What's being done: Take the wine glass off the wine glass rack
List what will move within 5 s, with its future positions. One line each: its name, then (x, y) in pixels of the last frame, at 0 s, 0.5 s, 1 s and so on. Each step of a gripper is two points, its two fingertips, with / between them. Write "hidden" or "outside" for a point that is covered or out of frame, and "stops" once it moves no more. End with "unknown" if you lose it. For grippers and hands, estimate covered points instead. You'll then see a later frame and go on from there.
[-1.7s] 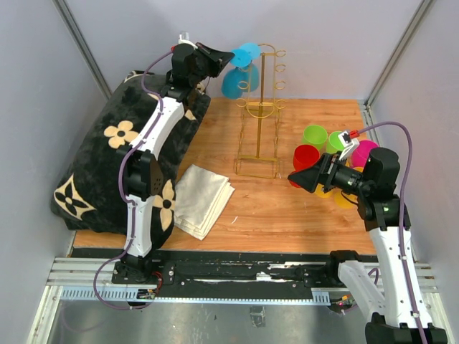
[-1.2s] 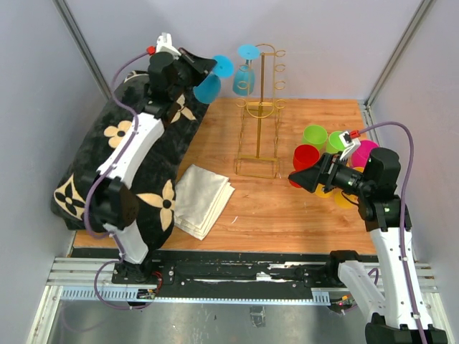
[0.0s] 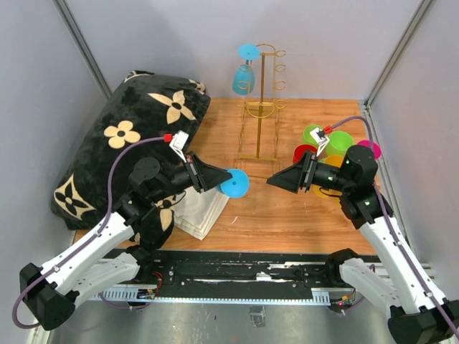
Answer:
blue plastic wine glass: (233, 183) (239, 182) (246, 181) (251, 177) (253, 172) (256, 180) (260, 193) (262, 208) (262, 210) (264, 214) (267, 217)
robot's left gripper: (231, 174)/(231, 174) (239, 177)/(239, 177) (244, 182)/(246, 184) (247, 187)/(250, 190) (247, 188)/(249, 190) (251, 192)/(252, 193) (257, 221)/(257, 221) (255, 238)/(255, 238) (245, 247)/(245, 247) stops
robot's right gripper: (268, 180)/(272, 176) (252, 190)/(253, 187) (253, 187)/(253, 186) (258, 183)/(259, 183) (259, 184)/(259, 184) (261, 186)/(261, 185) (275, 181)/(283, 171) (278, 175)/(294, 167) (268, 182)/(276, 180) (267, 191)/(268, 190) (268, 200)/(268, 199)

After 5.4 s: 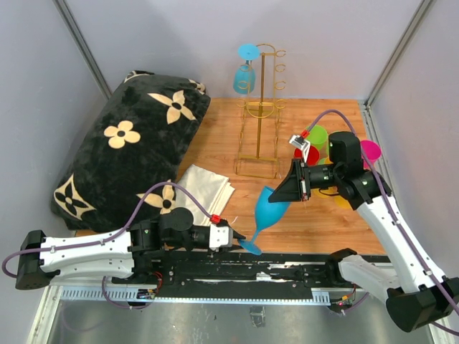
blue plastic wine glass: (268, 214) (285, 200) (305, 197) (308, 191) (308, 186) stops
robot's left gripper: (245, 239)/(245, 247) (240, 217)/(244, 244) (232, 203)/(244, 232) (225, 195)/(243, 220) (219, 191)/(239, 212) (215, 185)/(238, 202) (209, 155)/(234, 163) (200, 107)/(221, 103) (219, 74)/(235, 63) (228, 55)/(242, 42) (228, 59)/(238, 47)
robot's right gripper: (269, 199)/(269, 198) (283, 187)/(284, 187) (306, 187)/(306, 187) (301, 180)/(302, 180) (296, 182)/(301, 181) (295, 175)/(304, 173) (296, 171)/(316, 167) (288, 174)/(310, 169) (288, 180)/(311, 169) (294, 183)/(318, 169) (295, 183)/(321, 168)

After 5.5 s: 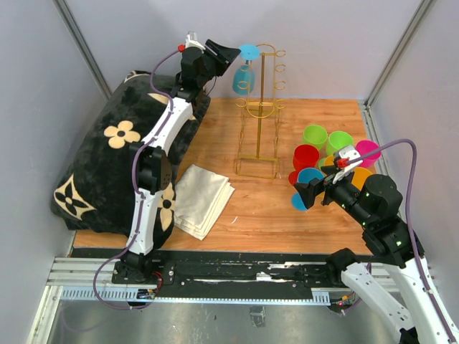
light blue plastic wine glass: (245, 72) (249, 68) (247, 64) (241, 60) (238, 59) (230, 60) (216, 75) (209, 121) (232, 169) (245, 182) (250, 184)
robot's left gripper: (234, 58)/(238, 50) (238, 57)/(241, 52) (239, 53)/(239, 53) (236, 46)/(236, 46) (234, 46)/(234, 46) (227, 42)/(227, 42) (216, 64)/(216, 63) (202, 115)/(202, 115) (223, 167)/(223, 167) (241, 178)/(241, 178) (241, 178)/(241, 178)
robot's right gripper: (295, 182)/(320, 167) (295, 182)/(320, 167) (296, 183)/(321, 168) (298, 183)/(324, 168) (299, 183)/(325, 169) (299, 183)/(325, 169) (300, 182)/(327, 169) (299, 182)/(325, 173) (274, 177)/(284, 175) (266, 181)/(269, 180) (263, 183)/(264, 182)

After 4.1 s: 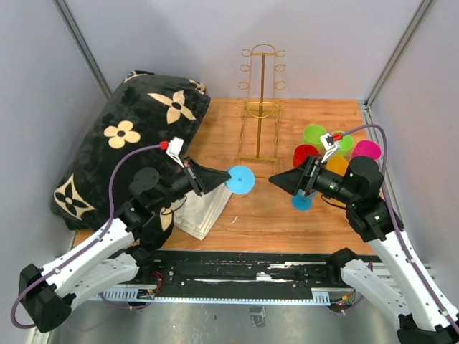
light blue plastic wine glass: (240, 180) (246, 182) (250, 184) (251, 187) (253, 189) (256, 188) (258, 184) (259, 181) (262, 194) (263, 212) (262, 213)
robot's left gripper: (230, 174)/(230, 174) (241, 179)/(241, 179) (241, 178)/(241, 178) (241, 181)/(241, 181) (243, 183)/(243, 183) (251, 191)/(253, 194) (255, 196)/(257, 199) (265, 198)/(265, 198) (265, 237)/(265, 237) (252, 249)/(252, 249) (249, 250)/(249, 250)
robot's right gripper: (270, 178)/(279, 176) (265, 182)/(267, 182) (263, 183)/(264, 183) (265, 182)/(267, 182) (261, 185)/(262, 185) (264, 185)/(264, 185) (270, 185)/(270, 185) (271, 186)/(272, 183) (295, 167)/(314, 165) (266, 184)/(277, 178) (263, 197)/(264, 192)

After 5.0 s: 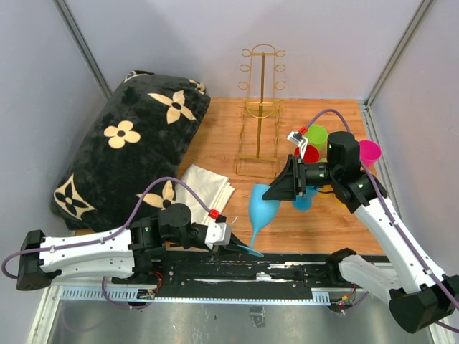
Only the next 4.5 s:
light blue plastic wine glass: (263, 214) (264, 213) (277, 206) (293, 203) (295, 210) (290, 206) stops
robot's left gripper: (249, 250)/(249, 250) (247, 245)/(246, 252) (246, 218)/(252, 241) (233, 202)/(248, 226) (221, 191)/(240, 211) (216, 190)/(236, 209) (216, 190)/(236, 209) (218, 186)/(239, 205) (204, 164)/(231, 172) (158, 140)/(184, 138)
robot's right gripper: (263, 197)/(264, 192) (265, 197)/(265, 197) (277, 192)/(277, 191) (288, 197)/(289, 197) (284, 206)/(285, 205) (278, 202)/(279, 202) (275, 204)/(284, 197) (278, 186)/(298, 174) (301, 173)/(329, 166) (331, 151)/(366, 150)

